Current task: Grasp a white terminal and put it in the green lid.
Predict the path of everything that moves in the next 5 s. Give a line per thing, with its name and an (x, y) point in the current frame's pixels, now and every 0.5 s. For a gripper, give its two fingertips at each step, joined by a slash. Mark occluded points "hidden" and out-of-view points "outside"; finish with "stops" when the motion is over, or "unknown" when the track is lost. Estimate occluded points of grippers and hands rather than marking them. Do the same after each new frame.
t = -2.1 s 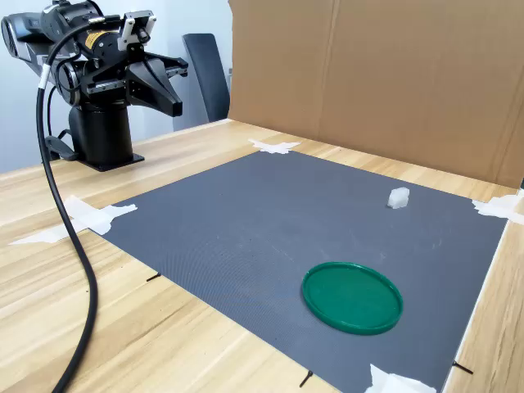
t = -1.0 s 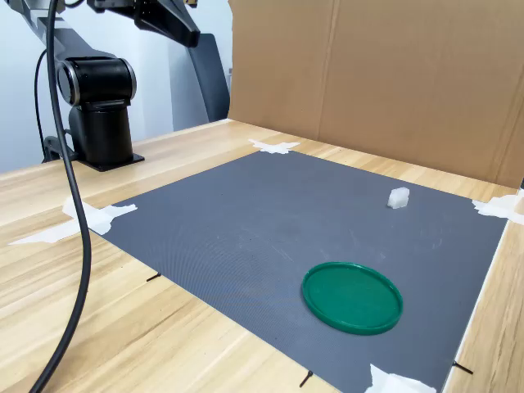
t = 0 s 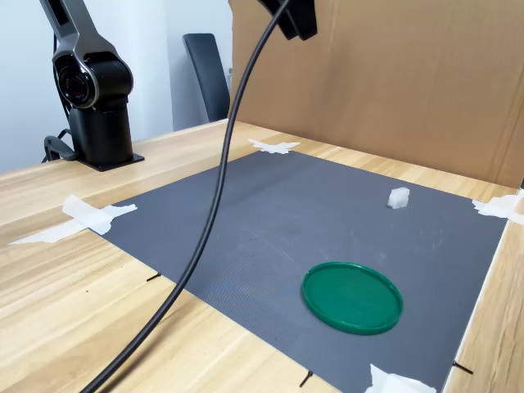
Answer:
white terminal: (399, 198) (399, 198) (399, 198) (399, 198) (399, 198) (410, 170) (421, 143) (407, 119) (357, 91) (338, 109) (342, 159)
black robot gripper: (292, 36)/(309, 36) (364, 55)/(393, 56) (377, 127)/(409, 136) (381, 156)/(414, 168) (386, 186)/(418, 200) (401, 166)/(425, 174) (417, 145)/(431, 149) (406, 126)/(417, 128) (360, 99)/(367, 101) (342, 117)/(347, 120) (346, 167)/(351, 171)

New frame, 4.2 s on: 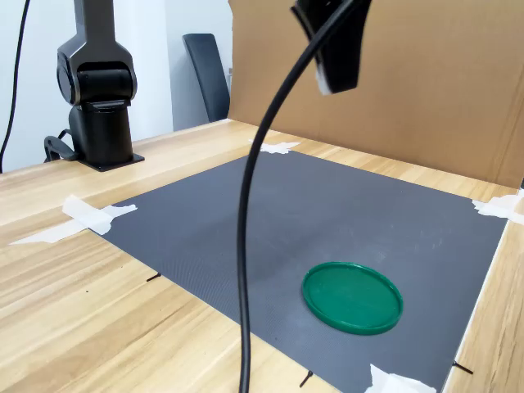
white terminal: (335, 79) (340, 129) (344, 179) (348, 222) (384, 266) (460, 346) stops
black robot gripper: (339, 88)/(345, 89) (344, 137)/(348, 140) (348, 187)/(352, 191) (352, 229)/(356, 234) (359, 229)/(364, 240) (378, 212)/(386, 231) (397, 209)/(407, 229) (395, 210)/(404, 229) (419, 227)/(432, 248) (419, 278)/(431, 303) (440, 319)/(453, 347)

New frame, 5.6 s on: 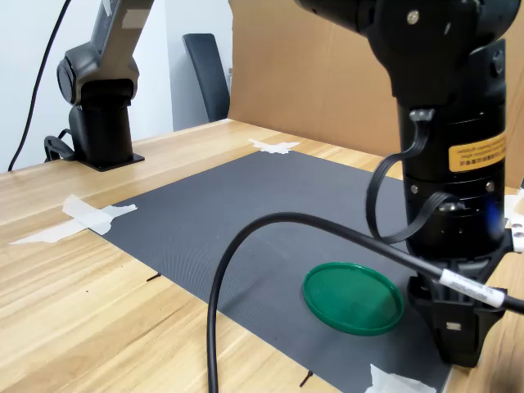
white terminal: (460, 346) (445, 297) (430, 247) (414, 197) (389, 203) (368, 238) (343, 277) (336, 277) (330, 276) stops
black robot gripper: (449, 339)/(462, 364) (436, 291)/(447, 310) (424, 242)/(433, 256) (412, 194)/(418, 202) (387, 200)/(392, 207) (367, 234)/(370, 242) (346, 261)/(349, 270) (360, 196)/(366, 205) (375, 131)/(382, 140) (298, 103)/(300, 106) (224, 115)/(220, 118)

